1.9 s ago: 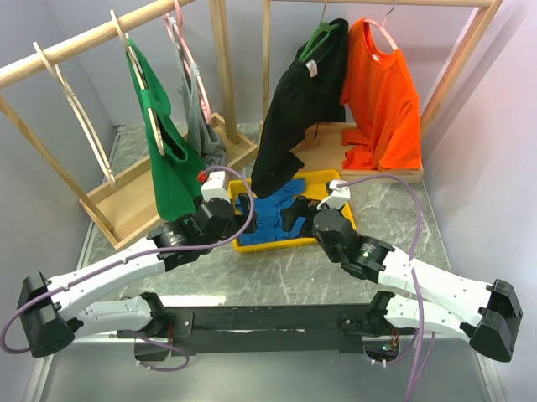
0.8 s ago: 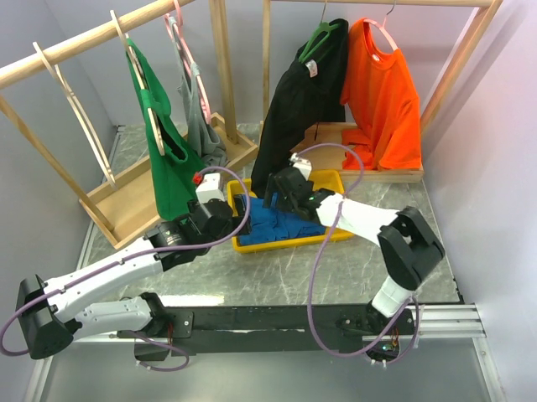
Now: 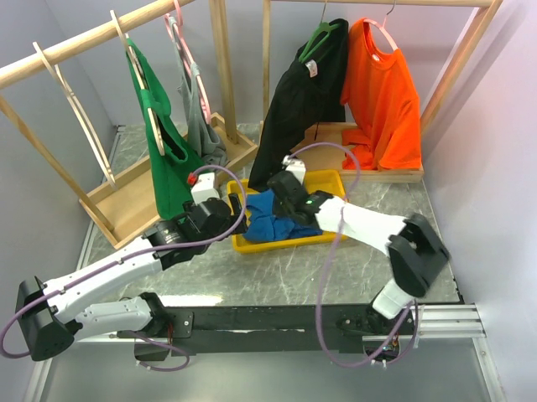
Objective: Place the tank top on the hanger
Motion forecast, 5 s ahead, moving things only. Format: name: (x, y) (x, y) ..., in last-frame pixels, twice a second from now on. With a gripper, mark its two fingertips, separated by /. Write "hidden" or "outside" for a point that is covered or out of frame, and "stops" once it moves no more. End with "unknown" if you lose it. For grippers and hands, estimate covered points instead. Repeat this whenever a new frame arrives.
blue tank top: (277, 217) (279, 199) (256, 234) (254, 249) (253, 255) (253, 255) (252, 241) (257, 202) (271, 193) (260, 227) (261, 225)
robot's left gripper: (213, 221)/(243, 216) (210, 219)/(238, 211) (205, 215)/(232, 206) (206, 223)/(234, 215) (202, 239)/(219, 227) (217, 242)/(225, 230) (217, 209)/(217, 209) (217, 147)/(217, 147) (224, 177)/(224, 177) (225, 227)/(225, 227) (220, 225)/(220, 225)
robot's right gripper: (277, 206)/(277, 206) (286, 186)/(286, 186) (257, 222)/(269, 219) (271, 221)/(293, 221) (262, 209)/(282, 210) (258, 219)/(276, 219) (272, 209)/(272, 209) (293, 141)/(293, 141) (308, 168)/(308, 168) (282, 226)/(298, 225) (287, 240)/(299, 240)

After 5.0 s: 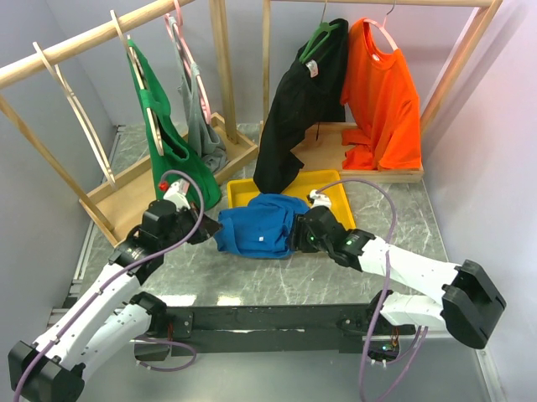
blue tank top: (261, 226) (266, 212) (275, 164) (268, 175) (258, 216) (256, 234) (254, 246) stops
robot's left gripper: (220, 225)/(220, 225) (219, 206)/(219, 206) (200, 98)/(200, 98) (175, 81)/(175, 81) (221, 187)/(221, 187) (220, 224)/(223, 223) (237, 217)/(253, 225) (167, 104)/(198, 96) (75, 127)/(115, 105) (64, 138)/(100, 120) (80, 131)/(84, 129)
robot's right gripper: (287, 241)/(300, 241) (305, 215)/(305, 215) (362, 95)/(362, 95) (362, 81)/(362, 81) (320, 192)/(320, 192) (309, 226)/(309, 226) (299, 225)/(305, 225) (299, 229)/(306, 229) (297, 232)/(305, 232) (295, 233)/(303, 233) (295, 236)/(302, 235)

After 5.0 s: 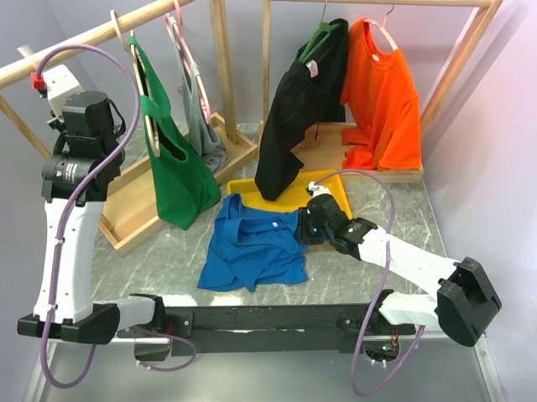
beige hanger: (76, 115) (79, 114) (82, 121) (99, 142) (94, 151) (206, 160) (237, 213) (232, 231) (236, 237) (243, 238) (250, 237)
robot's left gripper: (80, 131)/(84, 129) (83, 123)/(84, 123) (88, 133)/(89, 132) (103, 158)/(104, 157) (94, 184)/(95, 183) (184, 174)/(185, 175) (215, 219)/(216, 219) (216, 236)/(217, 236) (223, 241)/(224, 242) (222, 243)/(223, 244) (230, 243)/(231, 243)
robot's right gripper: (295, 236)/(302, 235) (295, 236)/(302, 235) (295, 236)/(302, 235) (295, 236)/(302, 235) (296, 235)/(303, 235) (304, 238)/(311, 238) (308, 238)/(310, 239) (310, 233)/(311, 233) (310, 228)/(311, 228) (310, 223)/(310, 223) (309, 218)/(310, 218)

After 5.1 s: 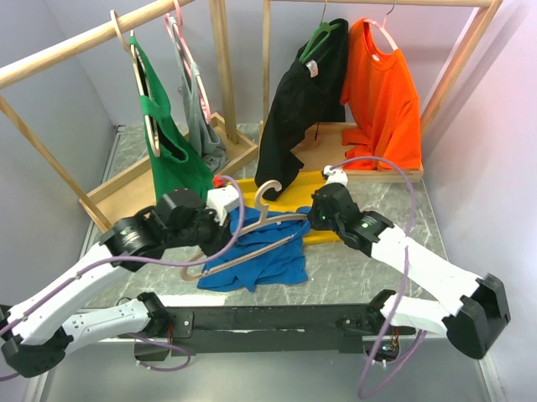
beige hanger: (252, 237) (272, 232) (282, 229) (289, 223) (296, 219) (302, 218) (302, 218) (301, 218) (303, 221) (306, 225) (307, 227)
robot's left gripper: (235, 241)/(236, 241) (257, 237)/(258, 238) (269, 235)/(269, 236) (273, 228)/(274, 229) (278, 223)/(278, 223) (281, 222)/(282, 222) (282, 222)/(282, 222) (281, 215)/(284, 220) (258, 190)/(271, 194) (232, 228)/(245, 227) (241, 244)/(253, 244)
robot's right gripper: (310, 215)/(311, 215) (316, 211)/(317, 211) (317, 211)/(317, 211) (315, 208)/(328, 208) (305, 198)/(322, 194) (296, 197)/(313, 193) (298, 196)/(312, 194) (304, 196)/(308, 195) (303, 200)/(308, 199) (309, 201)/(314, 201) (310, 204)/(314, 203)

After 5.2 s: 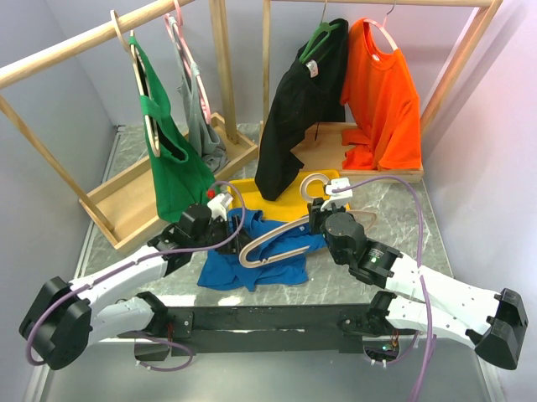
blue tank top: (256, 250) (256, 250) (256, 250) (256, 250) (256, 246) (255, 240) (254, 234) (259, 220) (270, 216) (265, 240) (265, 246)
beige hanger: (307, 228) (310, 225) (318, 224) (322, 224) (317, 212) (303, 195) (291, 183) (285, 167) (278, 170) (273, 198) (273, 204)
robot's left gripper: (246, 245)/(257, 246) (252, 246)/(252, 246) (238, 233)/(238, 233) (239, 233)/(239, 233) (240, 210)/(240, 210) (239, 192)/(239, 192) (241, 178)/(242, 178) (225, 138)/(241, 150) (168, 136)/(189, 166) (208, 189)/(222, 206) (214, 209)/(225, 224)
robot's right gripper: (310, 203)/(315, 203) (313, 202)/(317, 202) (322, 203)/(327, 203) (325, 203)/(330, 203) (322, 194)/(327, 195) (313, 168)/(318, 168) (292, 160)/(297, 160) (300, 123)/(305, 123) (282, 140)/(287, 137) (271, 161)/(275, 158) (268, 171)/(272, 169)

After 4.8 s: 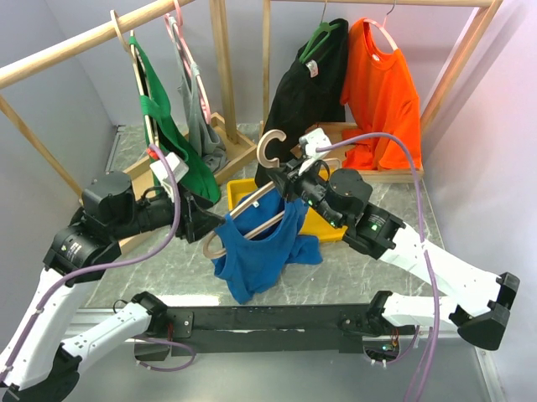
blue tank top: (265, 245) (265, 247) (265, 248) (265, 249) (265, 250) (262, 253) (254, 256) (240, 259) (215, 255) (175, 252) (148, 249)
beige hanger: (273, 203) (273, 206) (273, 207) (272, 208) (268, 215) (254, 231) (233, 243) (207, 245) (169, 238) (130, 234) (102, 225)
robot's left gripper: (212, 204)/(225, 219) (217, 216)/(228, 228) (223, 225)/(230, 233) (230, 232)/(232, 234) (231, 238)/(233, 241) (225, 252)/(227, 253) (203, 256)/(205, 257) (177, 263)/(179, 264) (141, 267)/(144, 267) (100, 274)/(103, 274) (74, 268)/(78, 268)
robot's right gripper: (268, 167)/(272, 165) (268, 172)/(273, 169) (267, 174)/(271, 171) (265, 177)/(269, 174) (262, 182)/(267, 178) (256, 192)/(281, 178) (263, 187)/(289, 177) (250, 187)/(275, 177) (220, 163)/(244, 151) (200, 151)/(224, 139) (148, 141)/(175, 126)

